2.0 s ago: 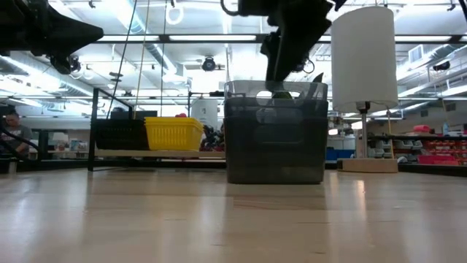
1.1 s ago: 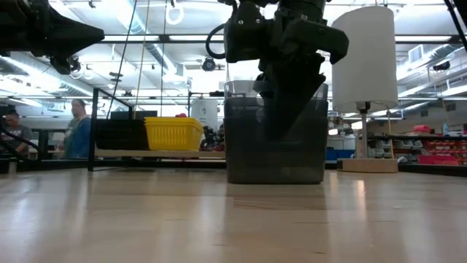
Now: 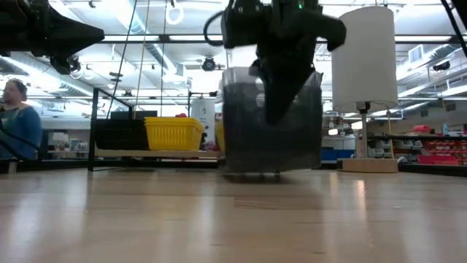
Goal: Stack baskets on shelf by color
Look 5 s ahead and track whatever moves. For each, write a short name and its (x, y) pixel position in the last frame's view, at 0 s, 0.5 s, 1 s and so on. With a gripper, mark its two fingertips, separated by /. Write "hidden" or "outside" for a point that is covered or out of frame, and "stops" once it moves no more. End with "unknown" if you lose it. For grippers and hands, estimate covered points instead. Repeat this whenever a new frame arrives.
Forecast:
stack of translucent gray baskets: (272, 120) (260, 92) (251, 85) (243, 93) (242, 104) (245, 116) (244, 121) stops
robot's right gripper: (272, 125)/(271, 125) (256, 87)/(255, 87) (246, 87)/(246, 87) (236, 94)/(236, 94) (235, 104)/(235, 104) (238, 114)/(238, 114) (237, 118)/(237, 118) (233, 113)/(234, 114) (233, 109)/(233, 111) (225, 88)/(227, 91) (230, 62)/(231, 66)

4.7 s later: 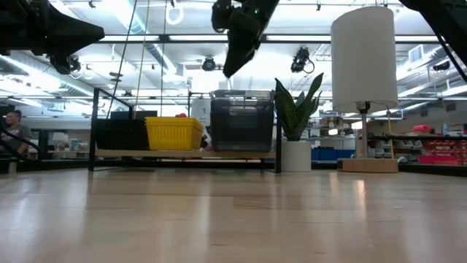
robot's left gripper: (104, 39)/(103, 36) (104, 39)/(103, 36) (104, 36)/(103, 33) (104, 35)/(104, 32) (104, 33)/(104, 31) (104, 33)/(104, 32) (99, 12)/(99, 11) (107, 25)/(107, 23) (106, 20)/(105, 19) (106, 22)/(106, 20) (108, 32)/(108, 30)
robot's right gripper: (222, 72)/(224, 76) (232, 55)/(233, 60) (262, 8)/(263, 14) outside outside outside/(360, 5) (376, 27)/(367, 42) (375, 40)/(367, 51) (365, 61)/(360, 69) (356, 77)/(354, 83) (356, 77)/(354, 84)

